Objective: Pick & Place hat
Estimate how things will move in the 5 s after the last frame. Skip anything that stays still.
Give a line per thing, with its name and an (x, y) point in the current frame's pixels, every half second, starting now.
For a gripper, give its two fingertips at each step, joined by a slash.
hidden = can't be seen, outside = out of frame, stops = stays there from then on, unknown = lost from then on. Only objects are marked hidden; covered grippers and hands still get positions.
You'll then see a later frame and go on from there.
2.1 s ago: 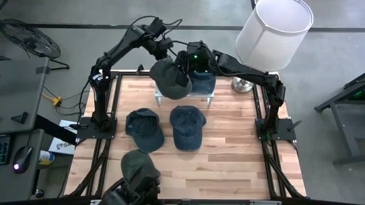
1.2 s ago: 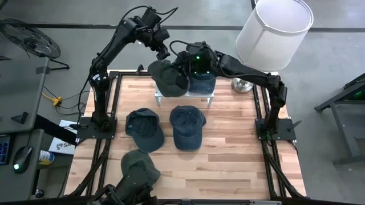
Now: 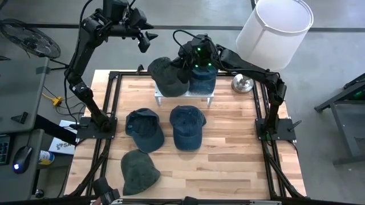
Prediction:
robot's left gripper: (154, 28)/(158, 36) (154, 28)/(158, 36) (154, 28)/(158, 36) (154, 28)/(158, 36) (154, 28)/(158, 36) (154, 28)/(158, 36) (153, 34)/(156, 41) (163, 50)/(167, 57) (172, 68)/(176, 76) (184, 92)/(188, 99) (192, 94)/(196, 102)
robot's right gripper: (172, 63)/(172, 63) (171, 61)/(171, 61) (171, 63)/(171, 63) (173, 60)/(173, 60) (171, 63)/(172, 61) (171, 61)/(175, 55) (187, 74)/(189, 67) (200, 102)/(201, 93) (193, 128)/(194, 119) (208, 138)/(210, 130) (215, 136)/(218, 131)

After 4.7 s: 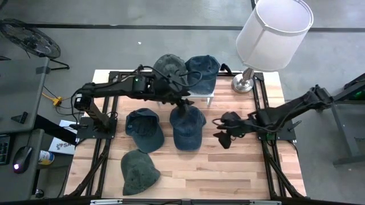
robot's left gripper: (191, 95)/(194, 103) (192, 95)/(195, 103) (189, 99)/(192, 107) (172, 96)/(175, 104) (161, 93)/(163, 102) (161, 96)/(163, 105) (162, 96)/(163, 105) (162, 96)/(163, 105) (162, 96)/(163, 105) (162, 96)/(163, 105) (166, 97)/(167, 106)
robot's right gripper: (213, 135)/(216, 129) (214, 137)/(217, 132) (211, 131)/(214, 126) (193, 127)/(196, 119) (190, 120)/(191, 112) (190, 114)/(191, 106) (189, 117)/(189, 109) (190, 116)/(190, 109) (194, 117)/(194, 112) (198, 131)/(198, 131) (200, 132)/(200, 132)

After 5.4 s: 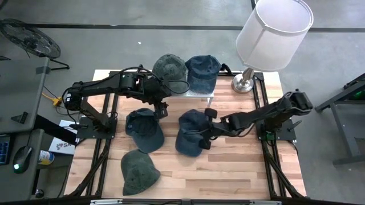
navy blue cap: (192, 133) (192, 133) (192, 133) (193, 133) (193, 133) (197, 133) (196, 139) (205, 139) (213, 136) (211, 134) (210, 134)
robot's left gripper: (165, 97)/(168, 106) (165, 97)/(168, 105) (165, 97)/(168, 105) (165, 97)/(167, 105) (165, 97)/(167, 106) (165, 98)/(167, 106) (169, 97)/(171, 105) (182, 100)/(183, 108) (199, 108)/(200, 116) (209, 122)/(210, 130) (212, 121)/(212, 130)
robot's right gripper: (195, 128)/(195, 128) (195, 128)/(195, 126) (195, 131)/(196, 123) (197, 130)/(198, 122) (199, 126)/(200, 120) (203, 128)/(204, 124) (206, 132)/(206, 132) (210, 132)/(210, 132) (220, 135)/(220, 135) stops

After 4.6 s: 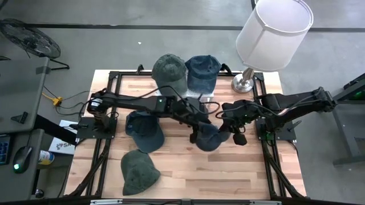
navy blue cap: (211, 134) (209, 134) (208, 134) (206, 134) (205, 132) (208, 129) (213, 127) (217, 125) (215, 126) stops
robot's left gripper: (211, 123)/(211, 131) (212, 122)/(212, 130) (214, 126)/(212, 134) (213, 126)/(212, 135) (209, 131)/(209, 132) (209, 133)/(209, 133) (216, 129)/(216, 130) (222, 120)/(222, 120) stops
robot's right gripper: (218, 133)/(218, 133) (219, 134)/(219, 134) (216, 133)/(216, 133) (214, 132)/(214, 132) (214, 130)/(214, 130) (216, 128)/(215, 126) (225, 123)/(224, 118) (226, 122)/(226, 111) (224, 120)/(224, 111) (220, 120)/(220, 113) (220, 121)/(220, 120)

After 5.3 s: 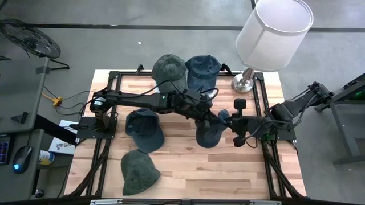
navy blue cap: (212, 127) (210, 118) (209, 110) (204, 99) (201, 89) (199, 82) (197, 80) (197, 82) (194, 89) (193, 90) (198, 88)
robot's left gripper: (220, 119)/(221, 120) (215, 111)/(216, 118) (207, 96)/(208, 104) (190, 69)/(192, 78) (187, 60)/(188, 69) (188, 58)/(191, 67) (195, 68)/(197, 76) (197, 69)/(198, 78) (198, 75)/(197, 83) (197, 79)/(197, 84) (199, 81)/(199, 82)
robot's right gripper: (220, 123)/(220, 122) (221, 123)/(221, 122) (219, 105)/(219, 104) (209, 92)/(209, 91) (204, 86)/(205, 85) (202, 75)/(202, 74) (201, 74)/(201, 74) (199, 79)/(199, 78) (197, 81)/(198, 80) (197, 83)/(197, 82) (200, 84)/(201, 81)

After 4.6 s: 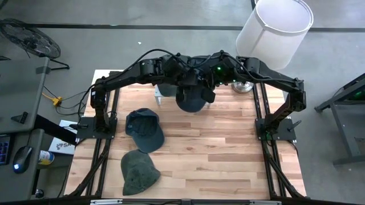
navy blue cap: (193, 90) (199, 88) (204, 84) (203, 75) (204, 71) (203, 72) stops
robot's left gripper: (197, 80)/(196, 83) (199, 81)/(199, 81) (203, 70)/(204, 70) (203, 57)/(203, 57) (204, 56)/(204, 57) (203, 58)/(203, 58) (202, 61)/(202, 61) (201, 58)/(201, 59) (200, 57)/(200, 58) (200, 58)/(200, 59) (199, 58)/(201, 62)
robot's right gripper: (197, 83)/(197, 82) (203, 82)/(204, 78) (219, 76)/(221, 72) (223, 83)/(224, 79) (228, 84)/(230, 80) (222, 98)/(223, 96) (209, 96)/(209, 96) (210, 87)/(210, 87) (205, 81)/(205, 81) (202, 82)/(202, 82) (203, 85)/(203, 85)

